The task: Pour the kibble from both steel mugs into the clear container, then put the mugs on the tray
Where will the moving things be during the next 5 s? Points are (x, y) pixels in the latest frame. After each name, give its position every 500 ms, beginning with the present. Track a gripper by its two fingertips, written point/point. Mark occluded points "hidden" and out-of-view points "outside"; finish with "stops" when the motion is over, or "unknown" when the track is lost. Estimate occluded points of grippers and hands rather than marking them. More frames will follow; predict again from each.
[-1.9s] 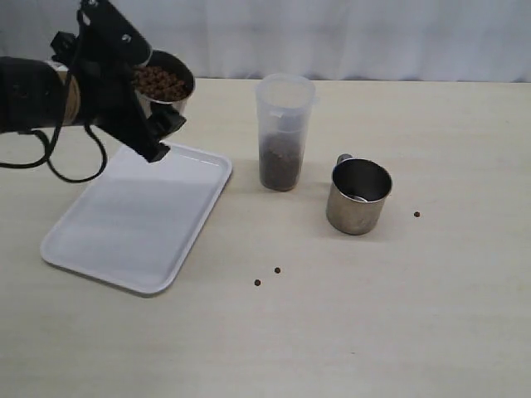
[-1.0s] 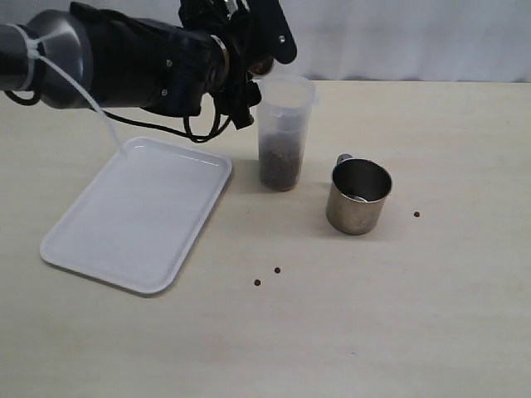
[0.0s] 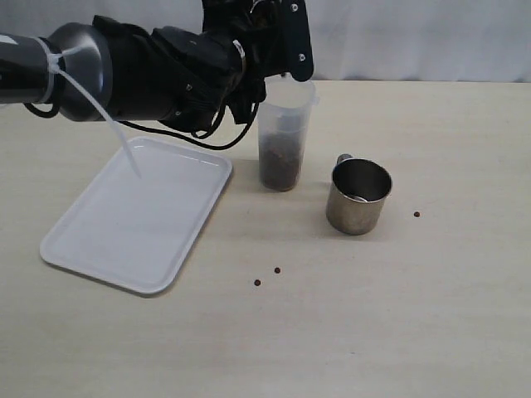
steel mug: (251, 40) (247, 41) (253, 38) (253, 35) (254, 32) (258, 31) (260, 30) (266, 29) (263, 25) (266, 20) (274, 30)
robot's left gripper: (244, 13)/(253, 64) (246, 27)/(247, 76) (261, 13)/(255, 63) (261, 12)/(249, 61) outside/(254, 50) (275, 14)/(252, 58) (278, 15)/(252, 56) (288, 13)/(256, 50) (288, 11)/(251, 45) outside/(258, 23) (307, 25)/(264, 48)

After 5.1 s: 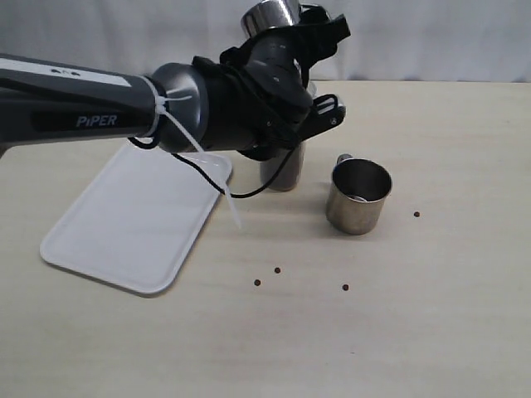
steel mug: (276, 33) (255, 21) (242, 38) (162, 89) (157, 109) (152, 130) (146, 147) (139, 159) (136, 164) (133, 158) (132, 157)
robot's left gripper: (306, 27)/(263, 50) (297, 10)/(253, 37) outside/(244, 30) (161, 79)/(168, 120) (151, 126)/(173, 141) (153, 129)/(174, 145) (150, 145)/(161, 171) (145, 151)/(156, 176) (140, 159)/(152, 188) (117, 130)/(133, 158) (97, 98)/(125, 111)

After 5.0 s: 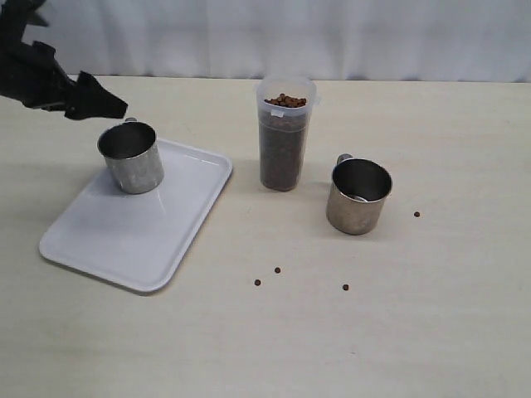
robot's left gripper: (97, 98)/(125, 111) (22, 82)/(22, 82) outside outside outside outside outside outside outside stops

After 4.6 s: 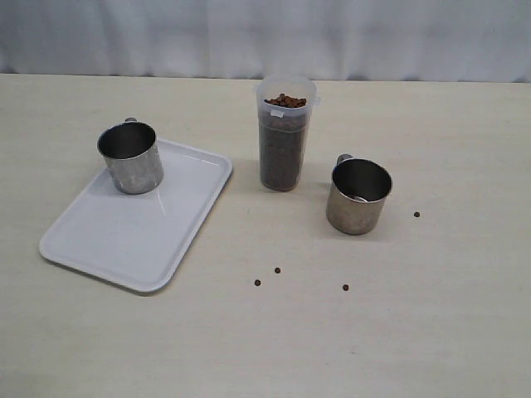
steel mug: (358, 196) (358, 196) (358, 196) (358, 196) (362, 195) (371, 195) (379, 194) (385, 193) (386, 200) (375, 216) (363, 225)
robot's right gripper: outside outside outside outside (358, 205)/(407, 179) (335, 196)/(380, 179) (337, 199)/(382, 185) (353, 203)/(365, 199) (357, 206)/(361, 205) (353, 245)/(356, 243) (329, 249)/(333, 246)

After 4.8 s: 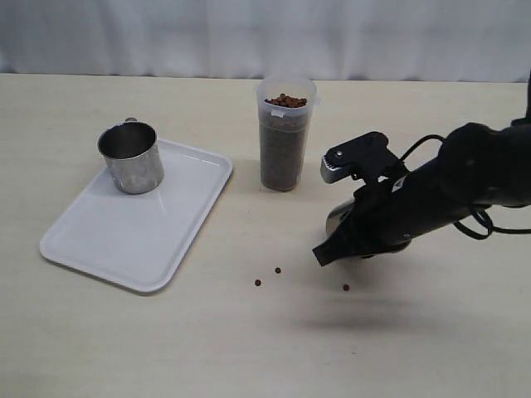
steel mug: (364, 224) (362, 227) (359, 230) (358, 233) (358, 233) (360, 234) (283, 229) (191, 222) (136, 220) (139, 226) (137, 226)
robot's right gripper: (338, 245)/(341, 243) (304, 250)/(340, 229) (318, 214)/(360, 188) (373, 253)/(423, 235) (344, 256)/(391, 234) (328, 239)/(372, 219) (278, 224)/(318, 200) (114, 200)/(158, 173) (111, 231)/(150, 203) (105, 230)/(151, 198) (124, 171)/(157, 149)

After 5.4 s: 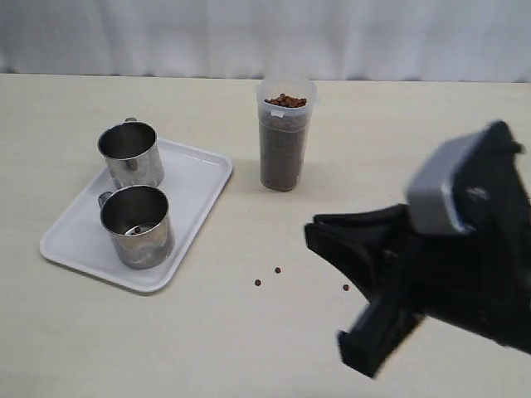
robot's right gripper: (306, 230)/(310, 227) (445, 243)/(447, 239) outside outside outside outside outside stops

